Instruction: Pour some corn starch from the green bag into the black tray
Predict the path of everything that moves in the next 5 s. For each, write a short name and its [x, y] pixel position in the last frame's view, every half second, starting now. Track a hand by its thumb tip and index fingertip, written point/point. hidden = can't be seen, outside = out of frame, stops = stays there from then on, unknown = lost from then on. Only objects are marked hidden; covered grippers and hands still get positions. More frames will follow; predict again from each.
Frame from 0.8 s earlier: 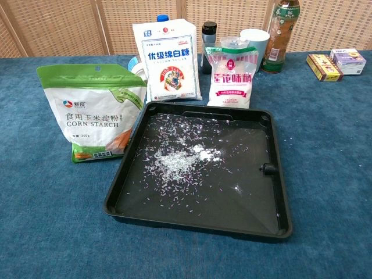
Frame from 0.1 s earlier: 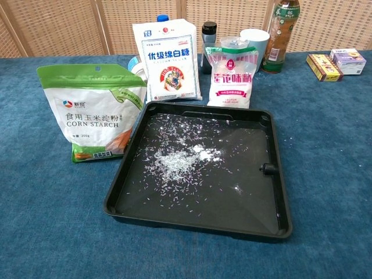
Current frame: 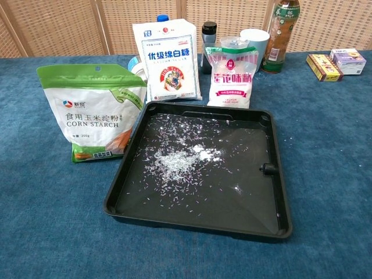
green and white corn starch bag: [94, 110] [94, 110] [99, 114] [94, 115] [74, 94] [73, 94] [92, 96] [115, 97] [129, 94] [114, 86] [90, 83]
left robot hand: outside [59, 167]/[57, 93] [103, 166]/[102, 113] [102, 144]/[98, 123] [85, 121]/[80, 101] [67, 107]/[75, 87] [71, 85]/[87, 70] [99, 73]/[118, 62] [116, 68]/[134, 58] [104, 84]/[112, 67] [92, 105]/[90, 83]

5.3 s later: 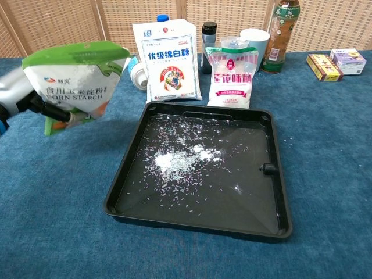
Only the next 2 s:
green and white corn starch bag: [77, 85] [108, 104] [102, 118] [79, 134] [70, 178]
left robot hand: [87, 116]/[81, 94] [107, 143]/[108, 96] [98, 126]/[89, 67] [19, 126]/[30, 57] outside

